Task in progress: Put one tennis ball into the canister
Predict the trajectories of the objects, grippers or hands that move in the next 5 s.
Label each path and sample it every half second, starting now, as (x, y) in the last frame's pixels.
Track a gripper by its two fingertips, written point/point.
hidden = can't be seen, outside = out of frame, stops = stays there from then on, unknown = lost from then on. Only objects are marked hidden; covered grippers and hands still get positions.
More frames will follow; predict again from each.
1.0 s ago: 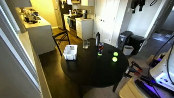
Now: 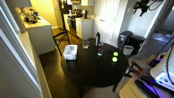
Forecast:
gripper: (140, 16)/(134, 14) (132, 23)/(127, 19) (130, 29)/(124, 25) (131, 30)/(125, 26) (130, 30)/(125, 26) (126, 38)/(120, 34) (123, 47)/(118, 44) (121, 50)/(117, 47) (119, 52)/(115, 49) (118, 55)/(114, 52) (117, 54)/(114, 52)

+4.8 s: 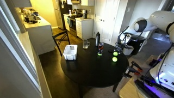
yellow-green tennis ball: (116, 54) (112, 49) (108, 44) (105, 40) (102, 40) (100, 40) (101, 40) hidden hidden hidden hidden
gripper: (118, 55)/(114, 53) (115, 51)/(112, 48) (110, 43)/(108, 41) (105, 41)/(103, 39) (102, 41)/(100, 38) (102, 42)/(99, 38) (103, 41)/(101, 38) (105, 41)/(102, 36) stops

